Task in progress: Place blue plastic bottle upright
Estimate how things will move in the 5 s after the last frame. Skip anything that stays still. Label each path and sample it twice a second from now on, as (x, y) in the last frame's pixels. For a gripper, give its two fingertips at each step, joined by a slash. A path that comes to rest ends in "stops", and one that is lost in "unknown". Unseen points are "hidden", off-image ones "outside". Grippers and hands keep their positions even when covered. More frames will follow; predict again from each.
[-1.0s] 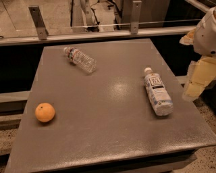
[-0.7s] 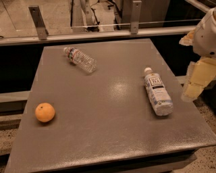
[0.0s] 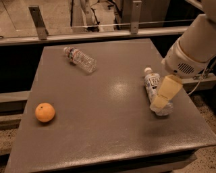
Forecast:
blue-labeled plastic tea bottle: (158, 93) (158, 93) (158, 93) (159, 92) (159, 92) (159, 90) (157, 86) (154, 83) (151, 78) (146, 72) (141, 67)
robot gripper with yellow fingers: (154, 109)/(163, 62) (138, 102)/(159, 66) (136, 96)/(163, 68) (138, 93)/(165, 72) (142, 92)/(164, 78) (143, 90)/(162, 81) (141, 86)/(158, 76) (138, 81)/(153, 72) (135, 75)/(147, 66) (133, 69)/(144, 59) (129, 65)/(140, 55)

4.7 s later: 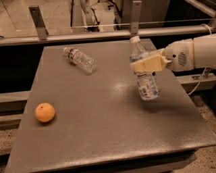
blue-labeled plastic tea bottle: (144, 70) (140, 66) (135, 63) (129, 63) (124, 63) (120, 65) (118, 73) (116, 78) stops
robot gripper with yellow fingers: (132, 67)/(142, 57) (127, 64)/(138, 53) (123, 62)/(134, 49) (119, 65)/(129, 49) (114, 68)/(124, 49) (111, 72)/(119, 52) (110, 79)/(117, 59) (110, 84)/(116, 64) (111, 88)/(117, 66) (117, 99)/(118, 62) (128, 109)/(124, 58)

